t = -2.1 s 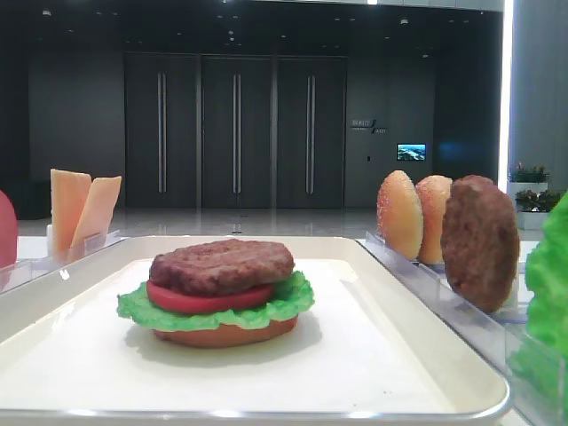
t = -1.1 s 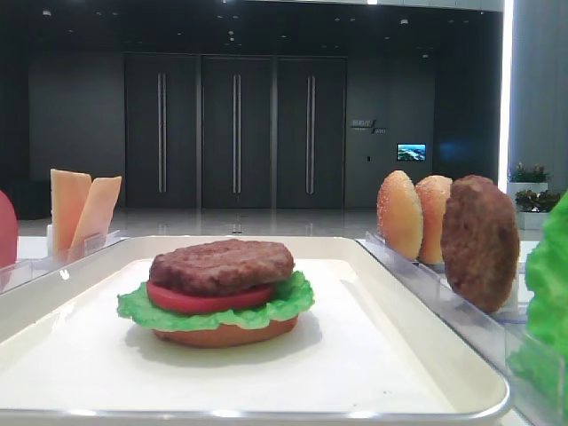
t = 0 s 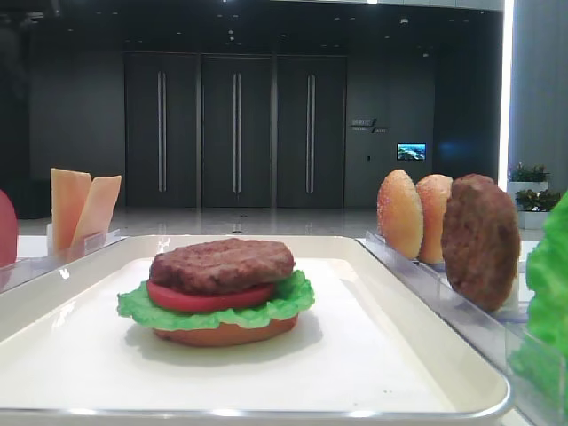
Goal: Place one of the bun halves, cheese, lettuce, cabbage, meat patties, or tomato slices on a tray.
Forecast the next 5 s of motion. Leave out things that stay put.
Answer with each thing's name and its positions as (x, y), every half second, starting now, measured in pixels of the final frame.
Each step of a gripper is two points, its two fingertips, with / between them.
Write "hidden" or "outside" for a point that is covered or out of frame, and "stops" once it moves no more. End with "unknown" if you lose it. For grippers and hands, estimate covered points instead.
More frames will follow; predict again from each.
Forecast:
orange cheese slice: (94, 219) (94, 219) (94, 219) (94, 203) (98, 145) (55, 124) (22, 125) (93, 148) (164, 171) (219, 193) (223, 215)
robot's left gripper: outside/(32, 104) (67, 104)/(105, 102) (89, 161)/(125, 158) (101, 206)/(118, 205) (103, 110)/(105, 110) (66, 127)/(69, 126) outside (199, 72)/(201, 69) (235, 136)/(238, 133) (218, 169)/(220, 166) (216, 198)/(219, 196)

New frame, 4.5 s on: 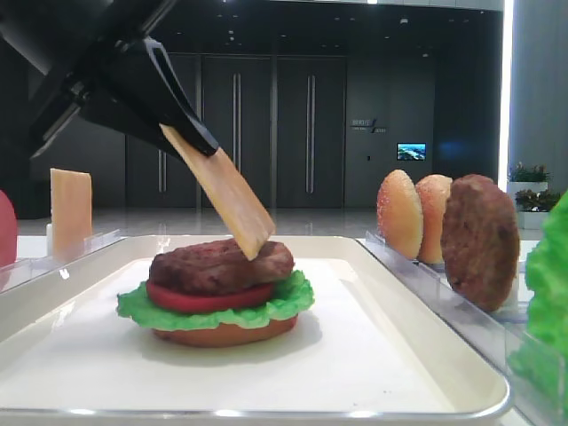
orange cheese slice: (219, 192) (223, 214) (202, 218) (198, 235) (193, 251) stops
robot's left gripper: (218, 169)/(220, 166) (216, 198)/(219, 196) (189, 216)/(232, 175) (97, 211)/(151, 169) (20, 102)/(74, 87) outside outside outside stops

